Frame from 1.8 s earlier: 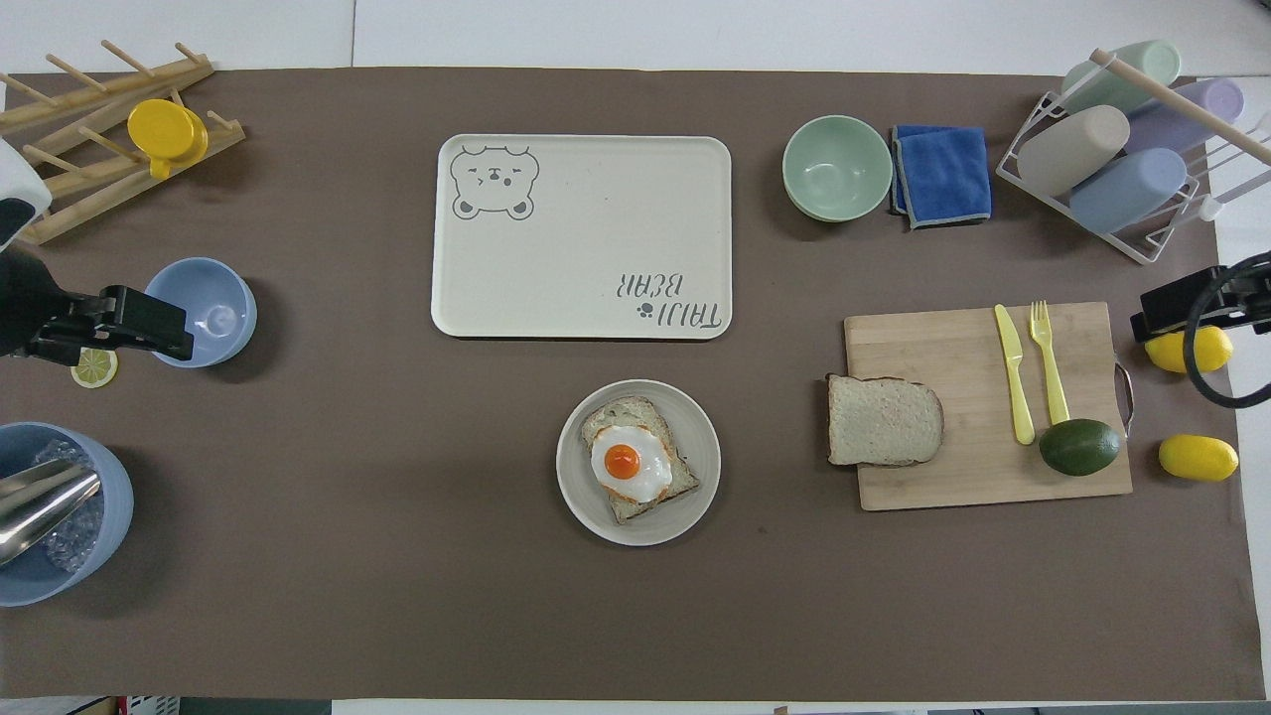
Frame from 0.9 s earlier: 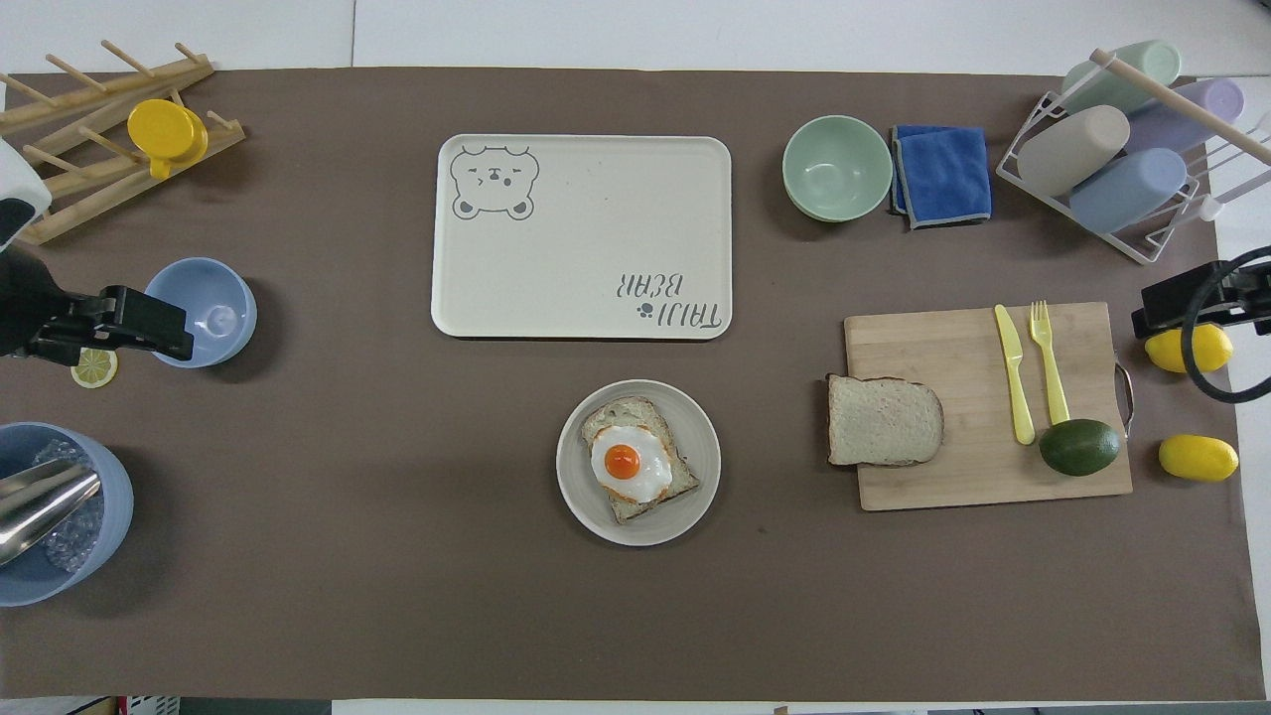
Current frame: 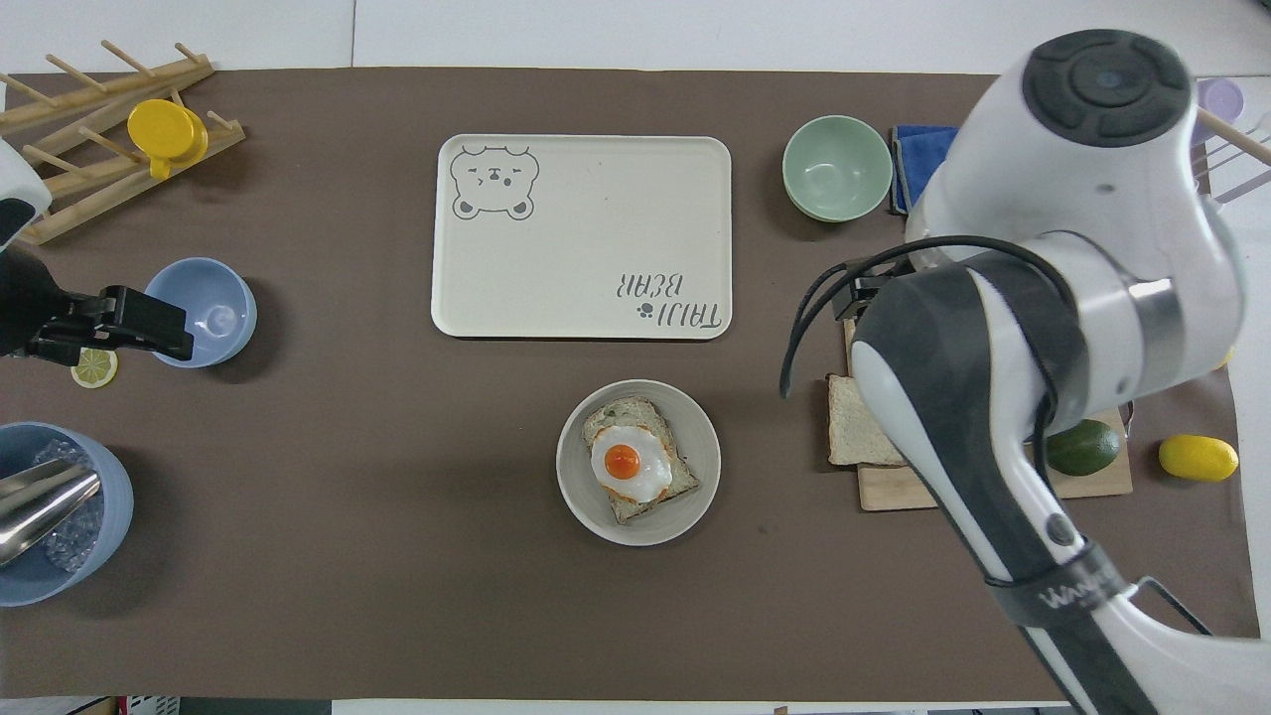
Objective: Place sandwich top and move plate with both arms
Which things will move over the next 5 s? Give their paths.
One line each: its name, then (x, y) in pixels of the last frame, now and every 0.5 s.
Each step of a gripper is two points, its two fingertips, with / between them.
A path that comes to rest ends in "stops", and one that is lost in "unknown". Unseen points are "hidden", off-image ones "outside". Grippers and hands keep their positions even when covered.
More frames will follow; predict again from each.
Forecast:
plain bread slice: (884, 421) (884, 421) (884, 421) hidden hidden hidden (781, 418) (664, 448) (645, 454) hidden (641, 453)
robot's left gripper: (179, 344)/(72, 351) (179, 344)/(72, 351) (179, 344)/(72, 351) (179, 344)/(72, 351) (179, 344)/(72, 351) (179, 344)/(72, 351) (179, 344)/(72, 351) (179, 344)/(72, 351) (179, 344)/(72, 351) (181, 344)/(74, 351) (220, 361)/(118, 364)
robot's right gripper: (959, 302)/(865, 316) (891, 371)/(811, 371) (870, 406)/(800, 407) (882, 412)/(820, 417) (868, 414)/(827, 418) (833, 414)/(829, 414) (745, 413)/(742, 414) (621, 459)/(618, 459) (601, 457)/(598, 457) (604, 445)/(565, 445) (788, 313)/(698, 309)

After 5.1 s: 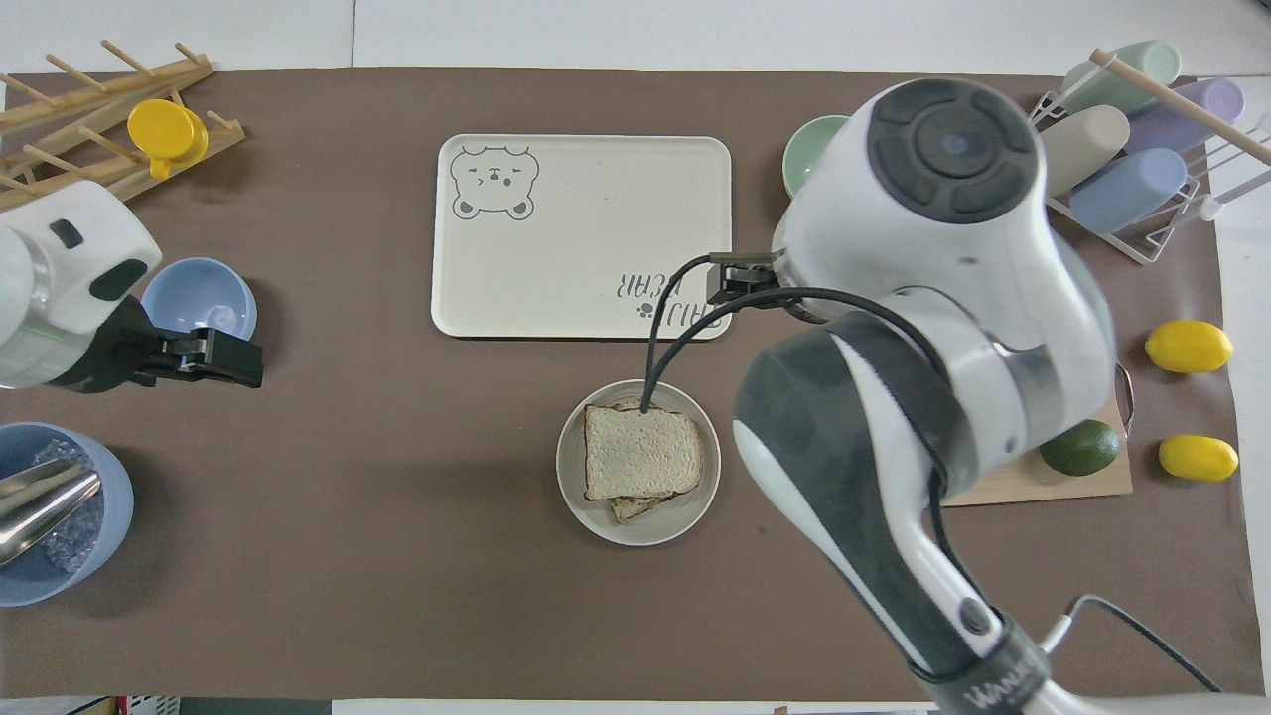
plain bread slice: (641, 453) (641, 453) (641, 453) (641, 453) (641, 453) (641, 451) (629, 404) (593, 299) (573, 222) (570, 210) (574, 210)
round white plate: (638, 463) (638, 463) (638, 463) (638, 463) (638, 463) (635, 464) (618, 421) (579, 322) (563, 244) (562, 232) (566, 232)
bread slice with fried egg: (638, 459) (638, 459) (638, 459) (638, 459) (638, 459) (635, 460) (618, 418) (582, 323) (569, 246) (566, 234) (570, 234)
robot's left gripper: (257, 374)/(159, 374) (462, 433)/(379, 439) (552, 450)/(484, 460) (573, 468)/(523, 475) (573, 469)/(540, 473) (565, 468)/(560, 469) (560, 455)/(557, 456) (500, 337)/(497, 338) (489, 260)/(486, 262) (491, 250)/(488, 252) (504, 232)/(463, 253)
robot's right gripper: (845, 305)/(749, 300) (1080, 319)/(969, 316) (1141, 326)/(1031, 324) (1148, 339)/(1038, 337) (1168, 343)/(1056, 340) (1205, 341)/(1093, 337) (1211, 340)/(1100, 336) (1242, 335)/(1130, 328) (1231, 331)/(1118, 325) stops

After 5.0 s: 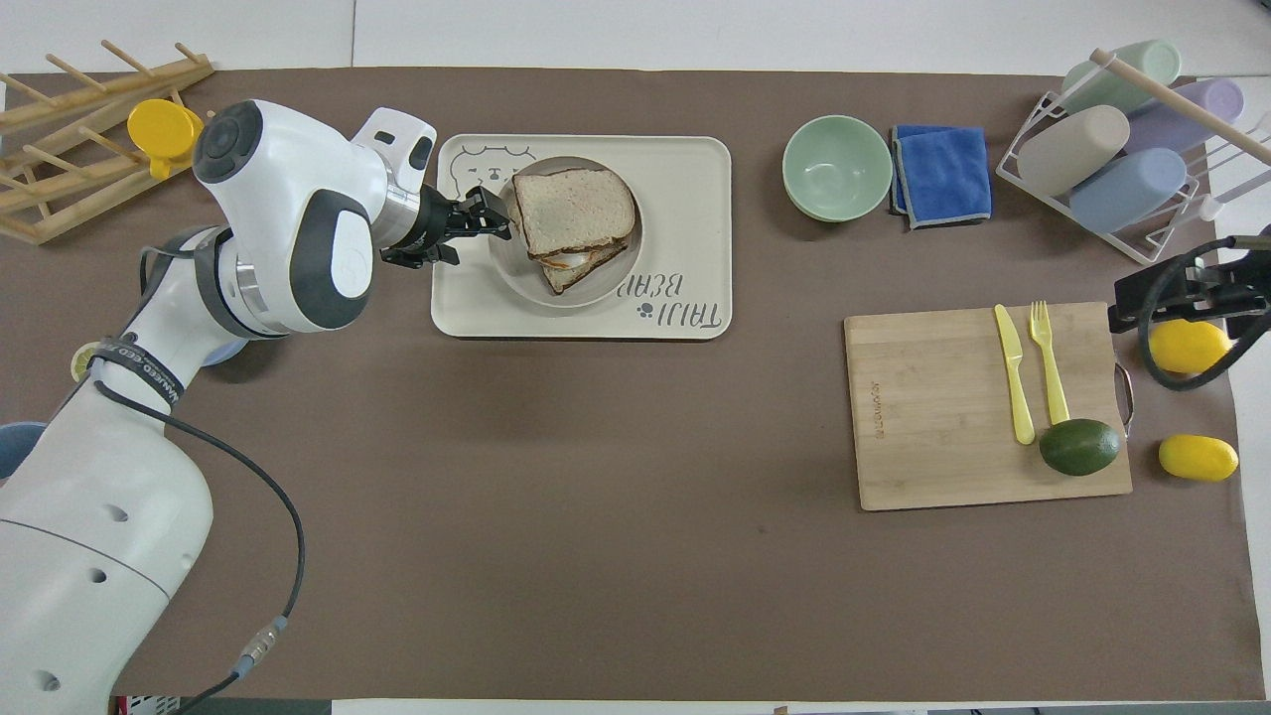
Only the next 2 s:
robot's left gripper: (502, 228)/(458, 251) (391, 196)/(326, 230) (289, 217)/(204, 244) (156, 355)/(49, 370) (188, 384)/(85, 394)

